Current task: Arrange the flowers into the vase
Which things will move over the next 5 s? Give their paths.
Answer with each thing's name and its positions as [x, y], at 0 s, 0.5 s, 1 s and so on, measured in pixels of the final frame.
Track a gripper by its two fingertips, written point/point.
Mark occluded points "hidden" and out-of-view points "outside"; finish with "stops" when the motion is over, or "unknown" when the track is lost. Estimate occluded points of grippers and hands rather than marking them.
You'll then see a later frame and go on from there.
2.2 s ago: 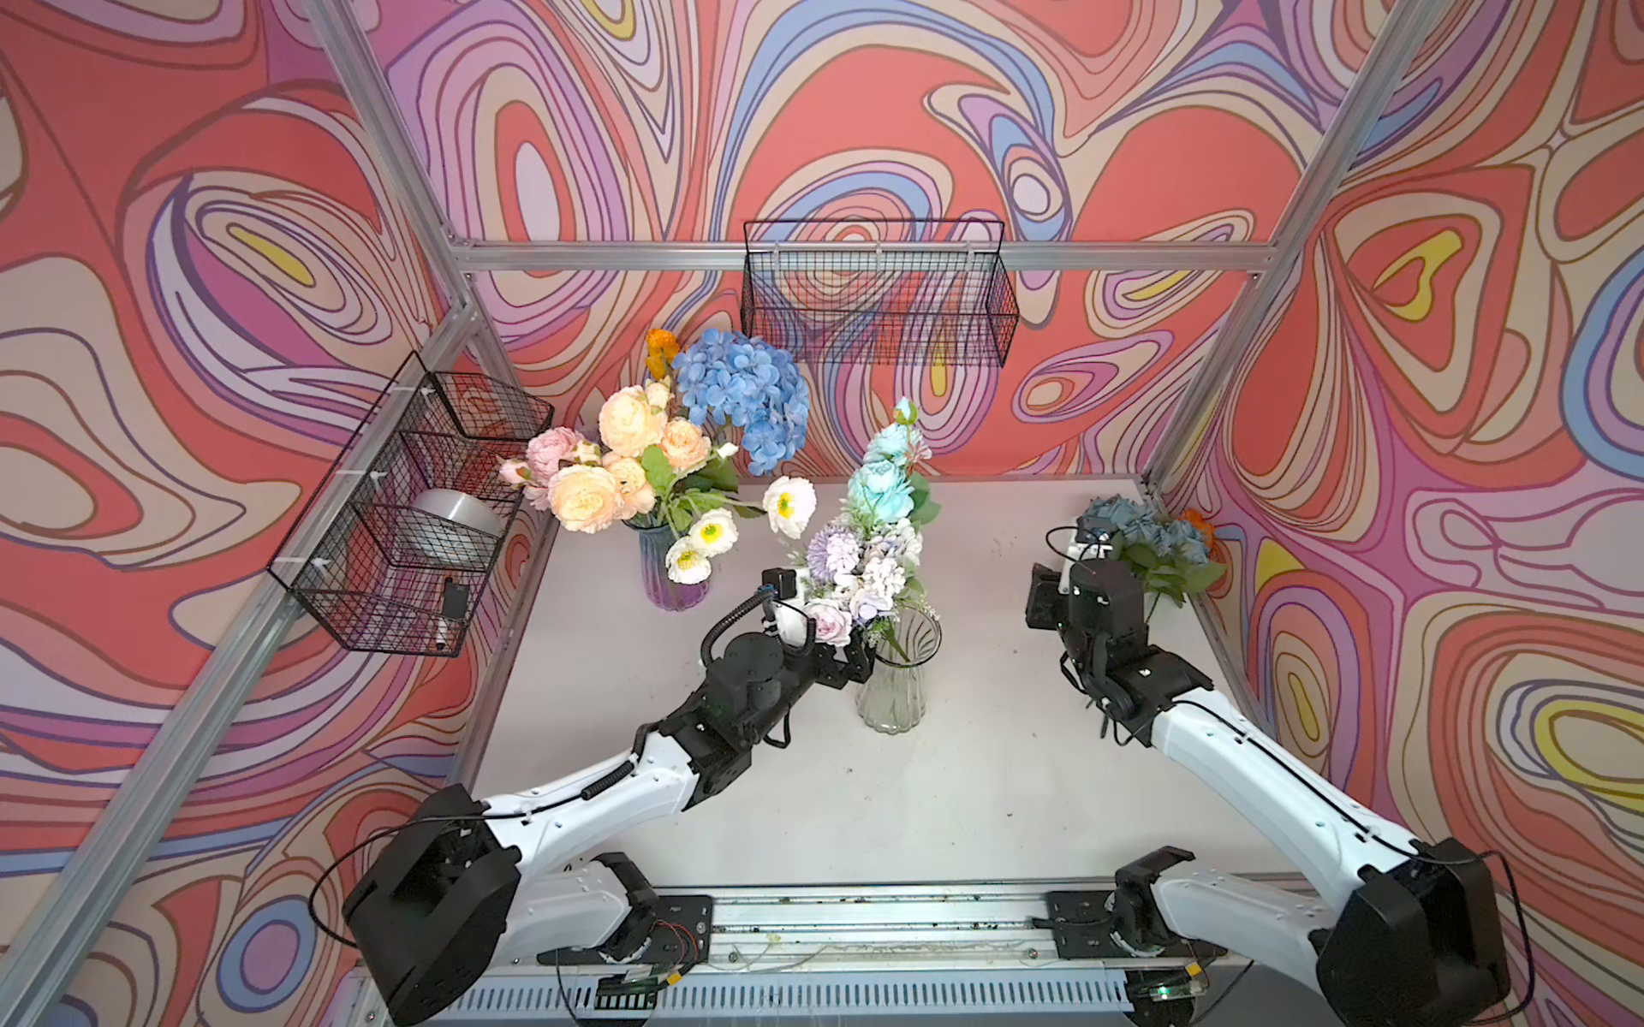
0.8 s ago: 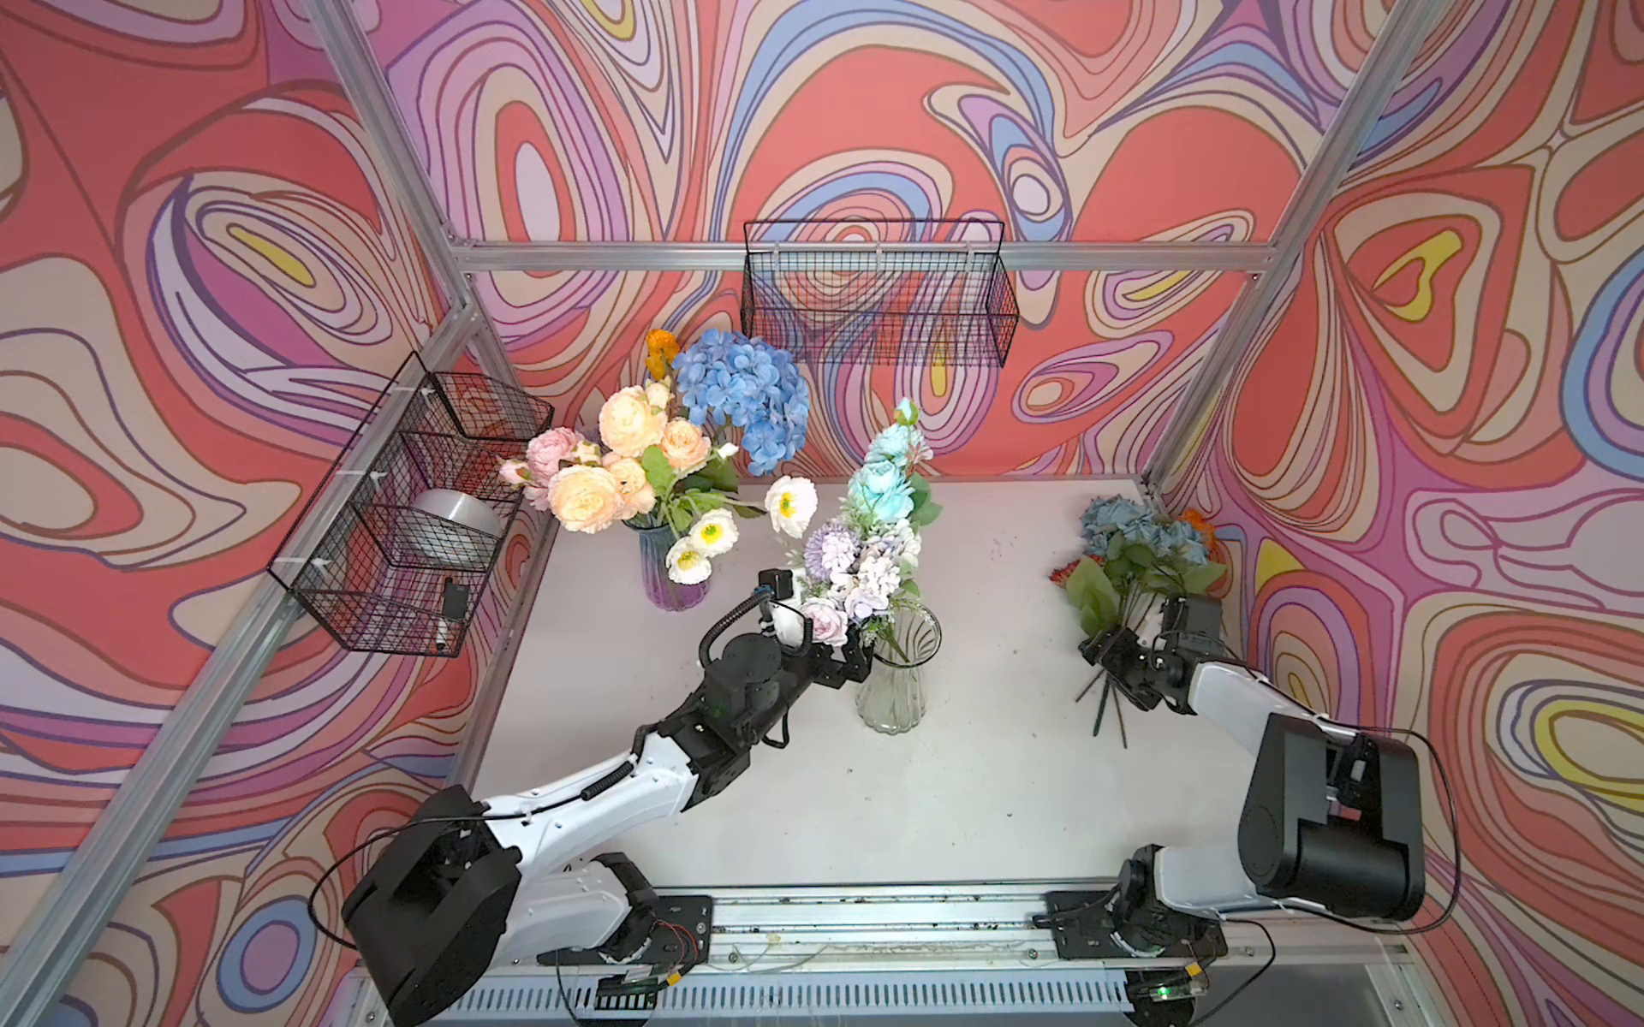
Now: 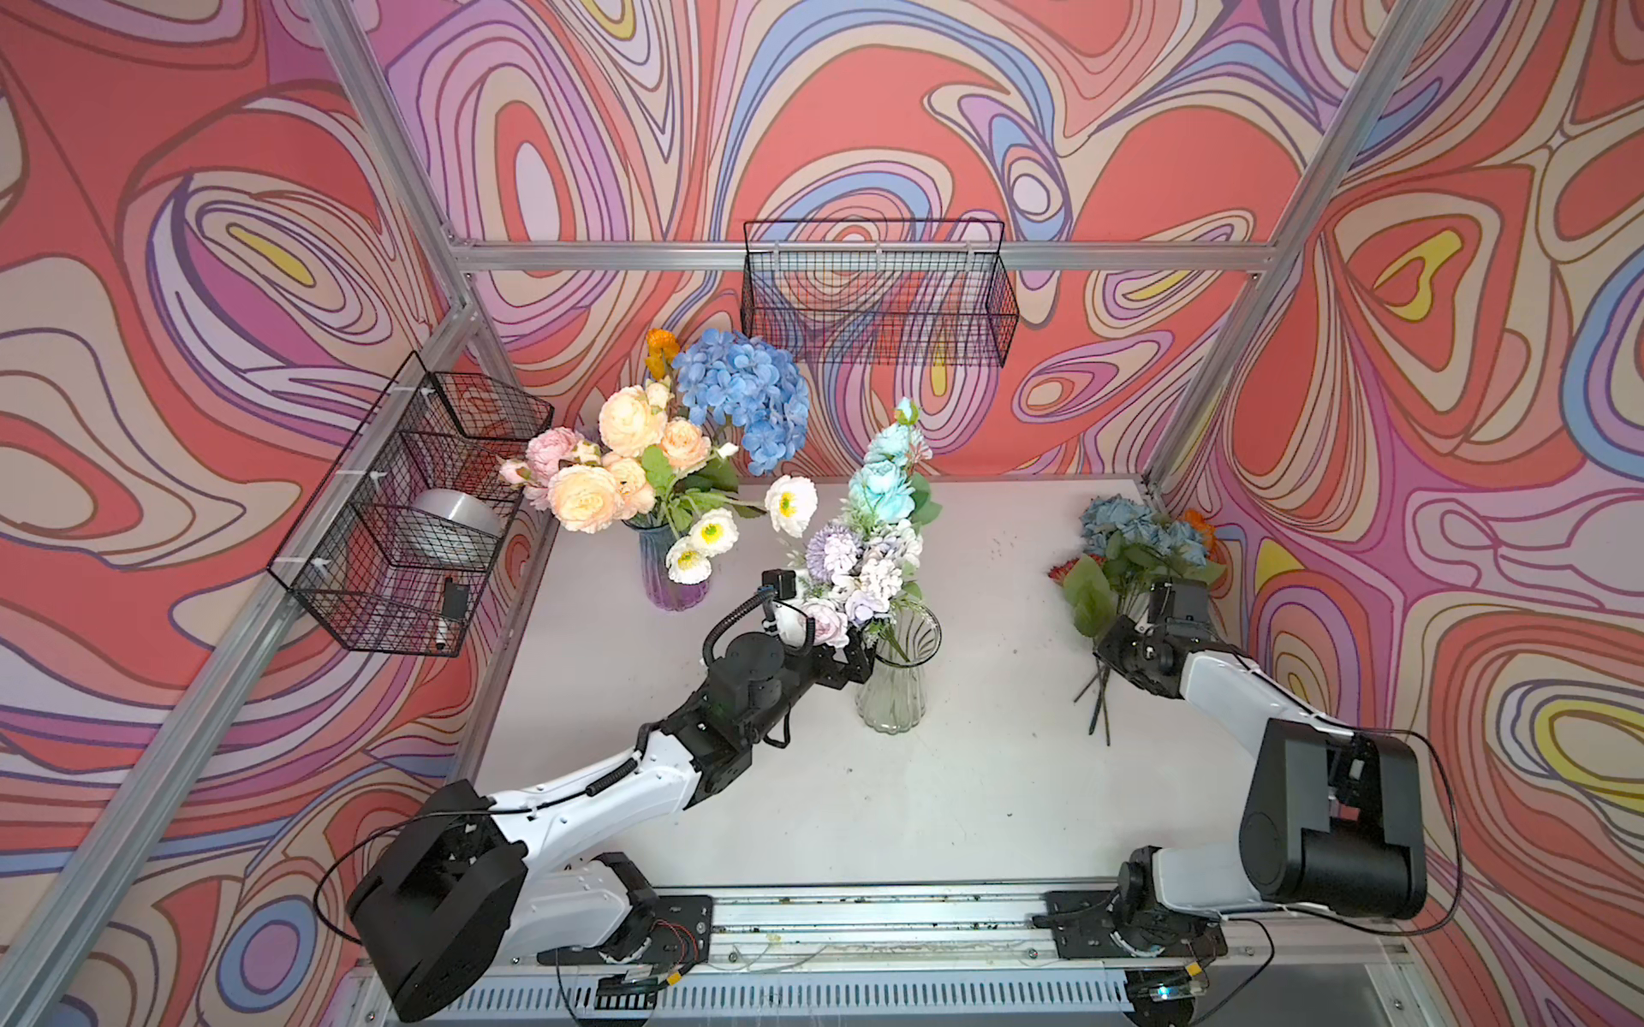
orange sunflower with stem: [1164, 580] [1159, 579] [1138, 573] [1050, 551] [1020, 550] [1010, 552] [1026, 548] [1062, 506] [1110, 456] [1172, 409] [1180, 357]
dusty blue rose bunch: [1125, 567] [1121, 567] [1103, 568] [1032, 570] [1007, 570] stops
red flower with stem: [1087, 616] [1084, 616] [1069, 618] [1009, 625] [988, 631] stops
robot's right gripper: [1100, 643]/[1119, 658] [1107, 648]/[1115, 654] [1119, 644]/[1120, 645] [1042, 644]/[1043, 645] [1004, 661]/[1022, 670] [1009, 626]/[1031, 633] [1008, 626]/[1010, 626] [1032, 580]/[1034, 581] [1057, 564]/[1060, 564] [1097, 538]/[1099, 539] [1091, 498]/[1093, 498]

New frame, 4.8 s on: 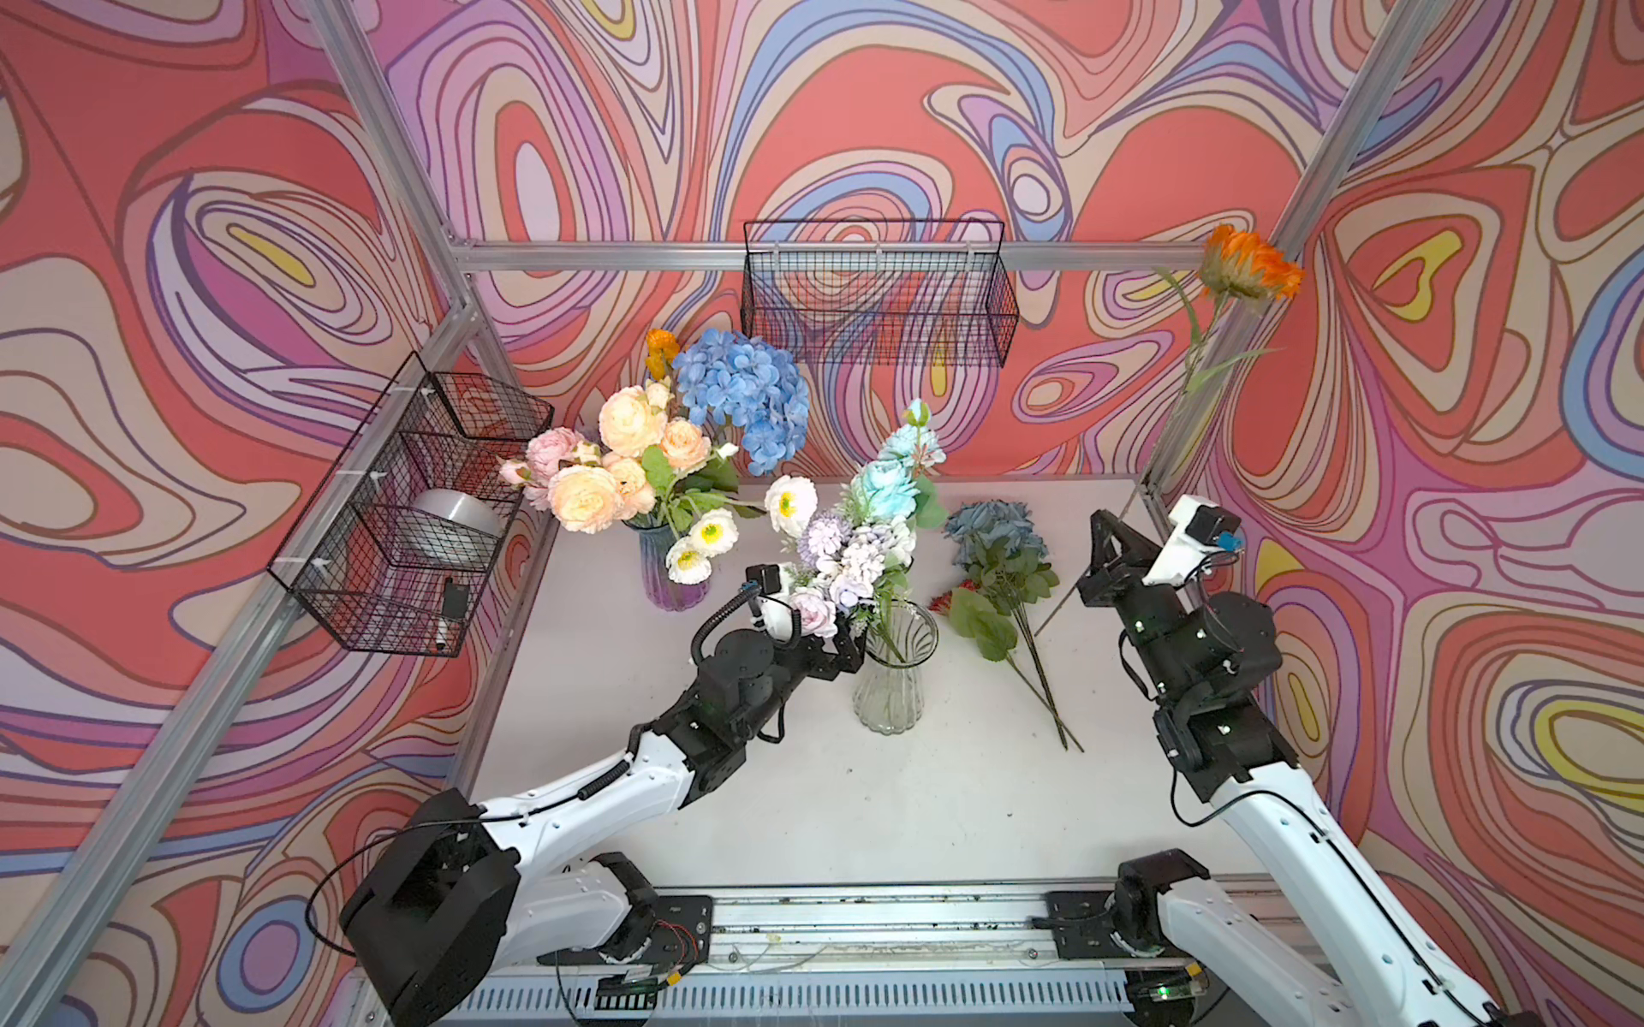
orange sunflower with stem: [1197, 380] [1153, 324] [922, 351] [859, 384] [887, 435] [932, 458] [932, 503] [945, 535] stops
robot's right gripper: [1096, 513]/[1098, 513] [1046, 486]/[1048, 485] [891, 507]/[893, 506] [861, 518]/[864, 516] [895, 559]/[897, 557] [905, 566]/[907, 565] [900, 582]/[913, 579] [914, 582]/[939, 576] [995, 565]/[1039, 562] [1023, 586]/[1061, 590] [1018, 605]/[1052, 610]

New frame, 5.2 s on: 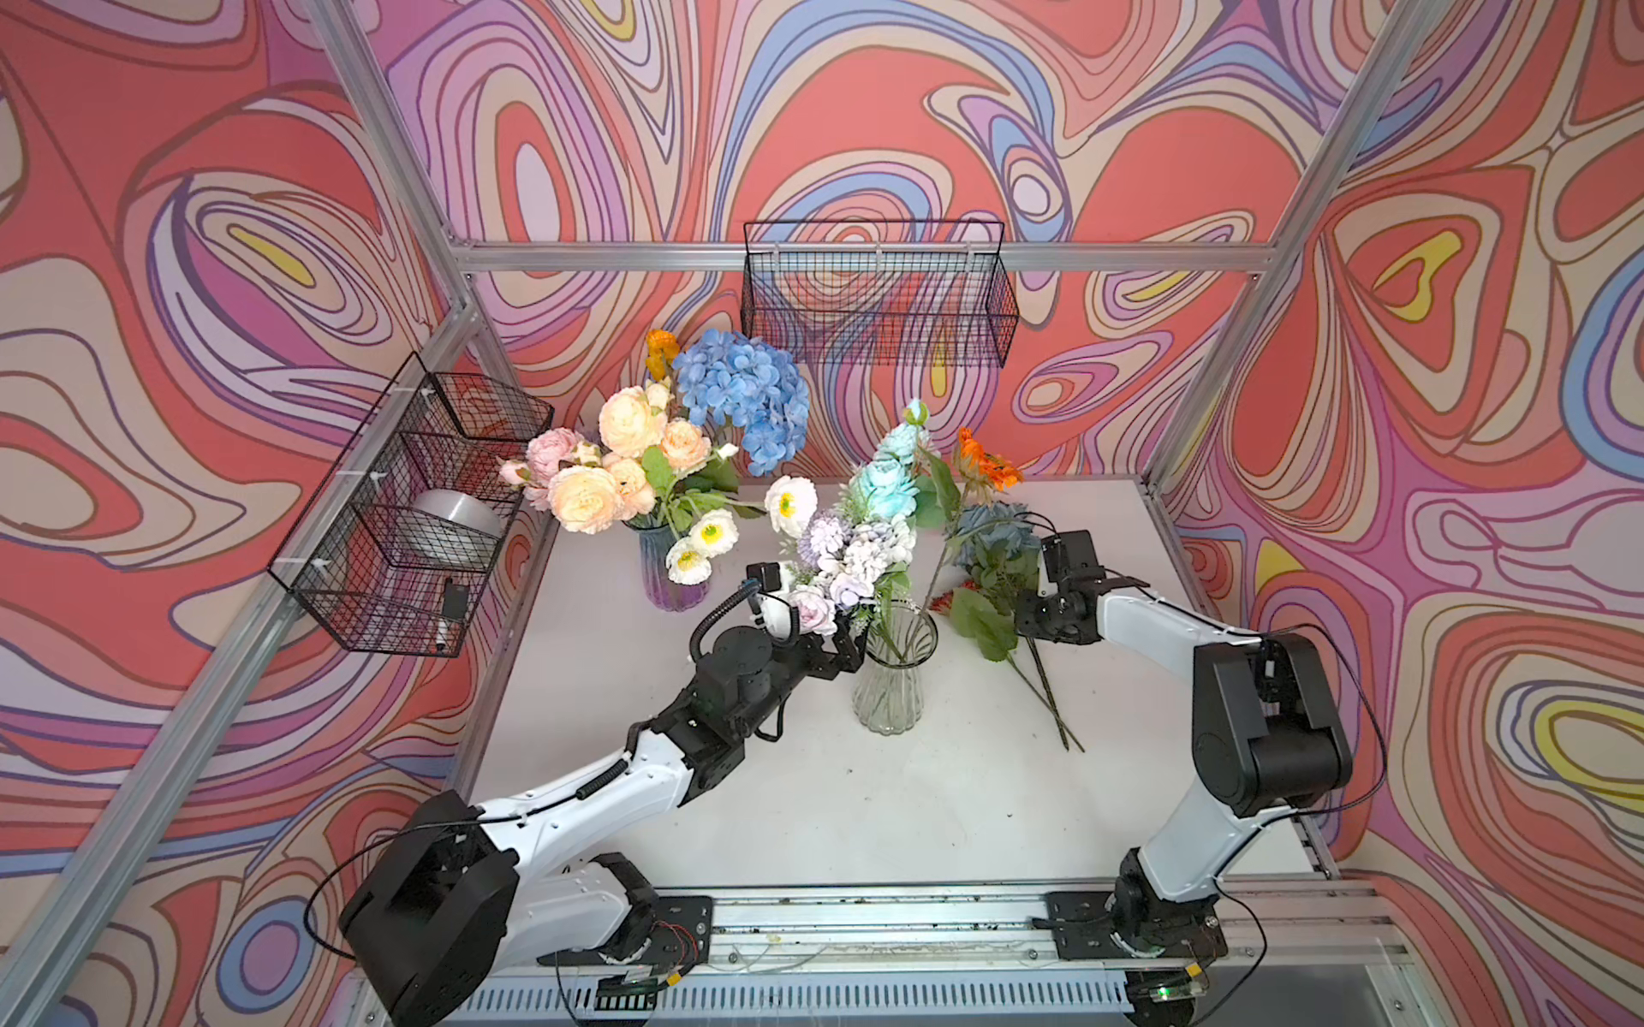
dusty blue rose bunch: [1004, 570] [1010, 570] [1035, 562] [1067, 538] [1131, 499] [1198, 460] [1207, 419] [1197, 394] [1051, 434] [986, 466] [976, 491]
robot's right gripper: [1017, 619]/[1045, 624] [1025, 636]/[1042, 638] [1033, 634]/[1036, 635] [1046, 614]/[1049, 614] [1085, 576]/[1088, 577] [1109, 541]/[1111, 541] [1091, 510]/[1093, 509] [1062, 508]/[1064, 507] [936, 533]/[938, 530] [921, 541]/[923, 538] [917, 568]/[918, 566]

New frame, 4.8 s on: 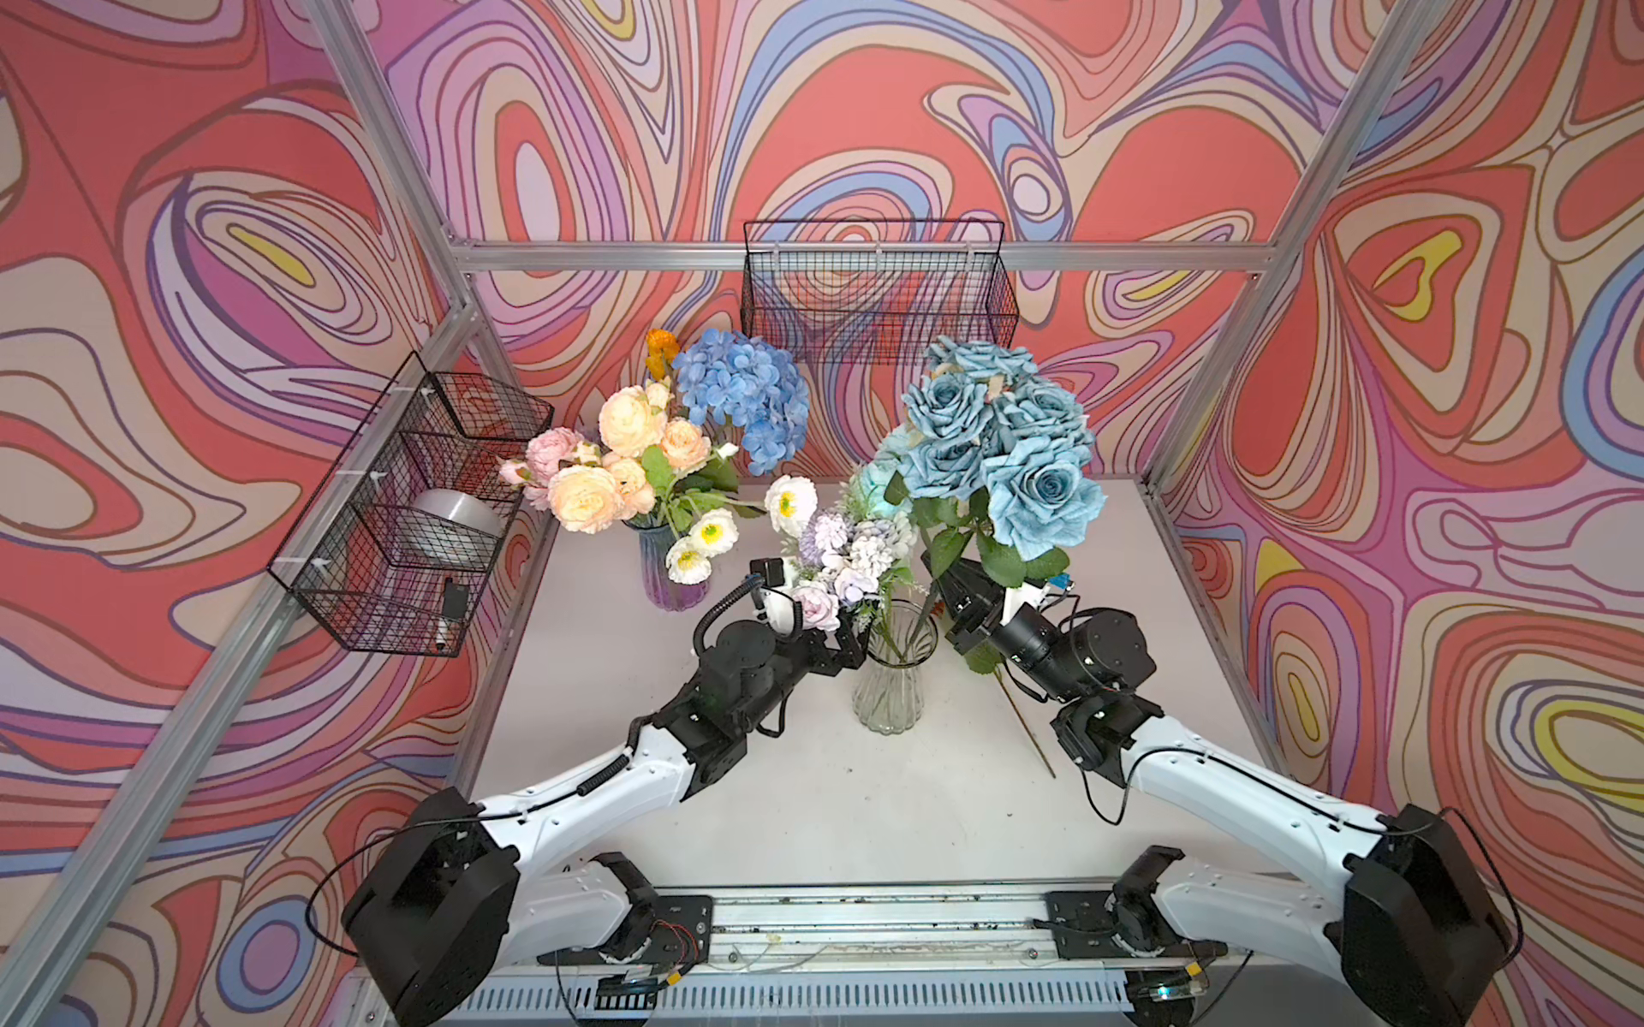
dusty blue rose bunch: [984, 480] [965, 507] [963, 523] [963, 552] [956, 555] [958, 571] stops
robot's right gripper: [924, 553]/[926, 551] [915, 585]/[917, 583] [910, 600]/[917, 594] [928, 601]/[942, 590] [920, 606]/[938, 595] [922, 637]/[950, 618] [939, 633]/[974, 616] [944, 644]/[978, 625] [963, 659]/[1003, 646] [977, 640]/[1016, 634] [973, 658]/[1008, 651]

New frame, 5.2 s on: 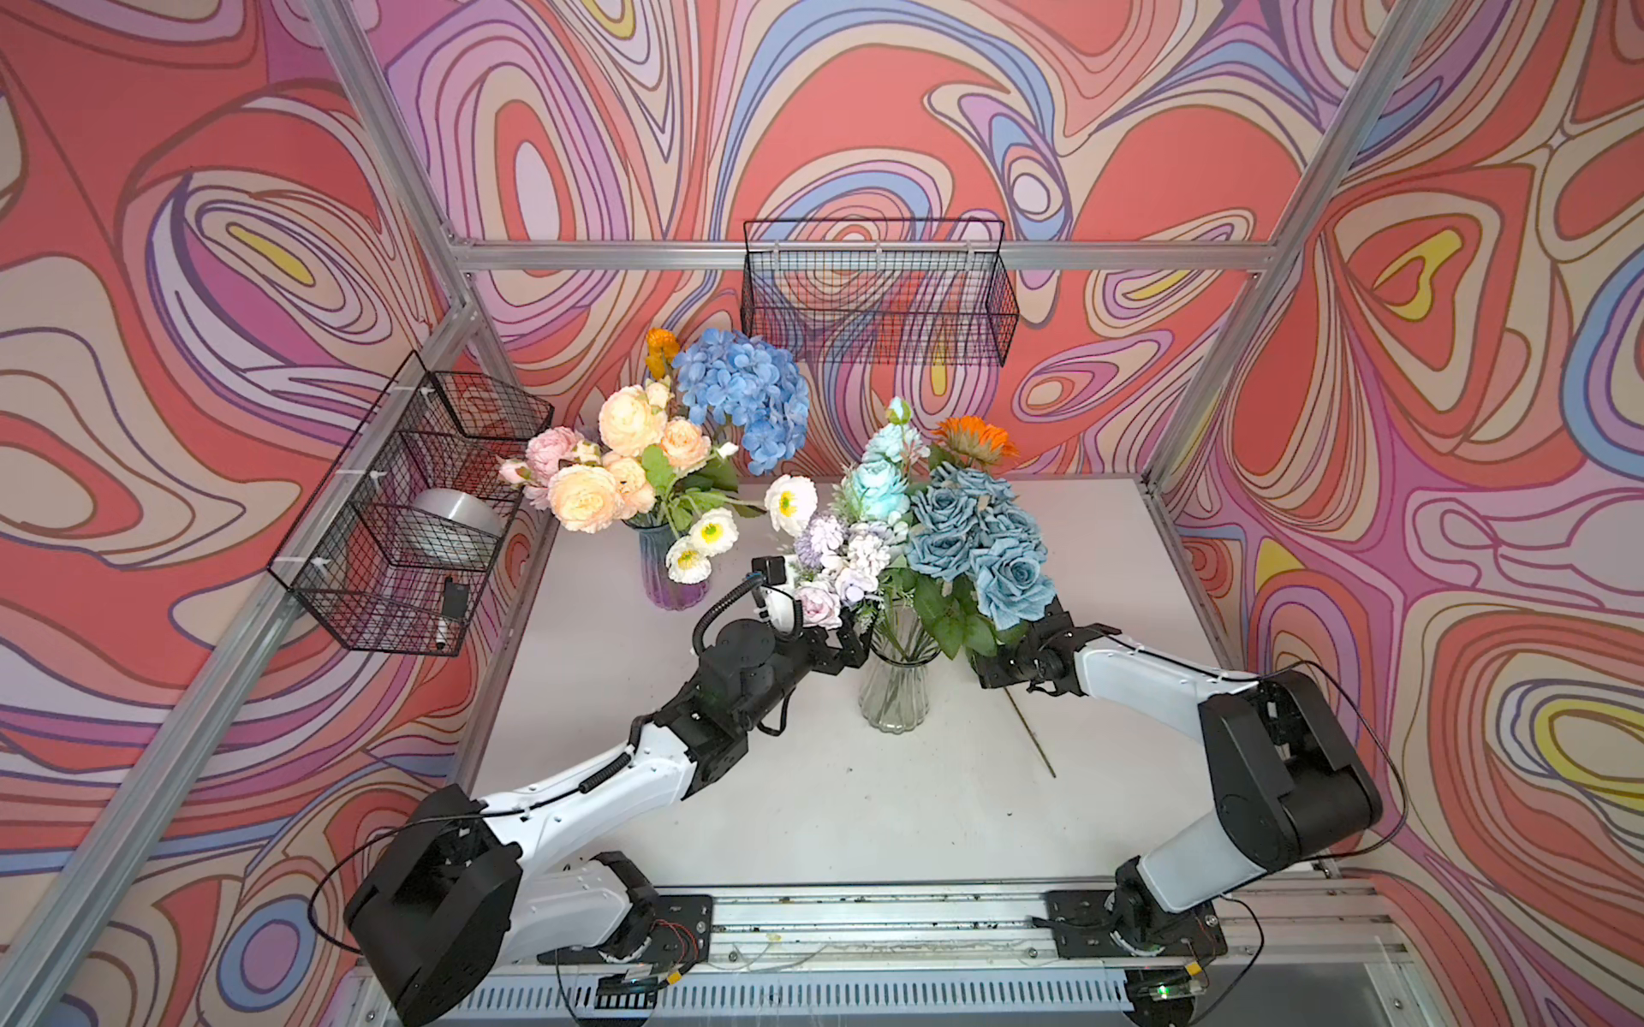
red flower with stem: [984, 647] [998, 634] [1022, 611] [1096, 500] [1158, 399] [1131, 366] [1103, 398] [1059, 457] [895, 501] [858, 520] [861, 531]
robot's right gripper: [974, 664]/[1006, 657] [989, 664]/[993, 663] [1018, 620]/[1020, 620] [1073, 538]/[1075, 538] [1128, 443]/[1130, 443] [1071, 418]/[1073, 417] [1072, 458]/[1073, 457] [1037, 507]/[1038, 506] [874, 547]/[875, 545] [857, 538]/[858, 535] [845, 576]/[847, 573]

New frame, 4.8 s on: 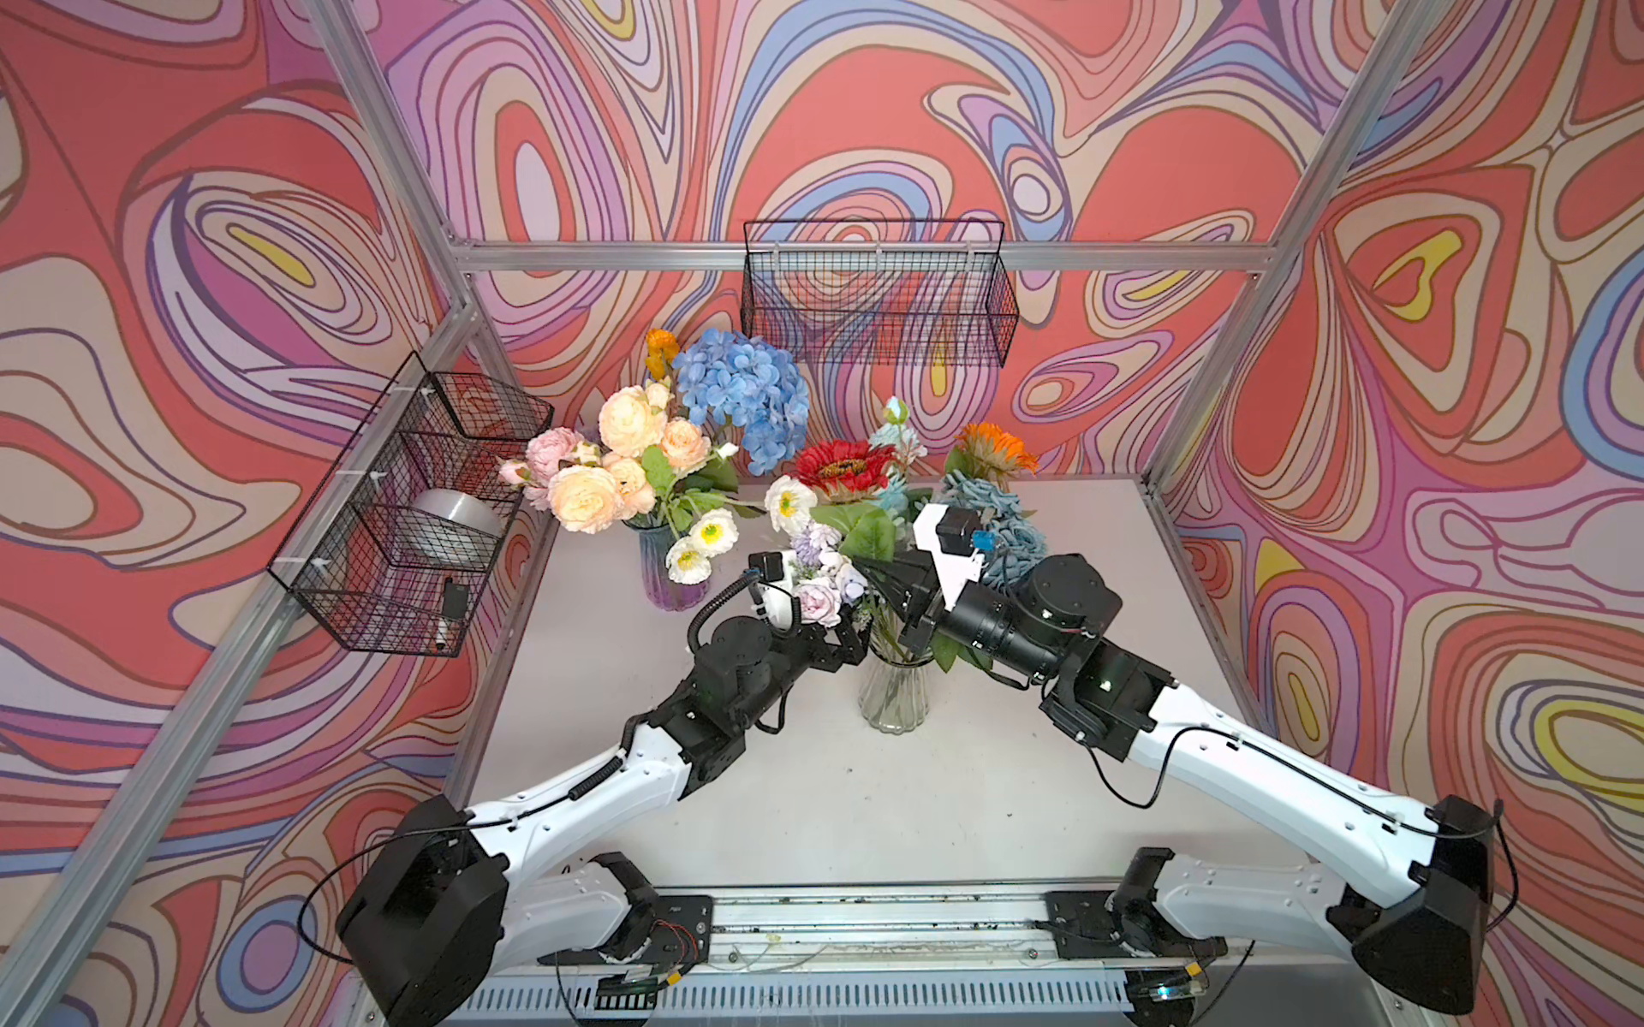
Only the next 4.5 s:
red flower with stem: [858, 526] [864, 536] [854, 566] [858, 583] [870, 601] [883, 622] [896, 643] stops
robot's right gripper: [855, 558]/[857, 556] [852, 572]/[853, 569] [857, 582]/[859, 579] [865, 601]/[866, 599] [886, 623]/[888, 621] [896, 648]/[913, 633] [901, 664]/[924, 642] [896, 642]/[915, 628] [912, 683]/[947, 654] [902, 705]/[948, 670]

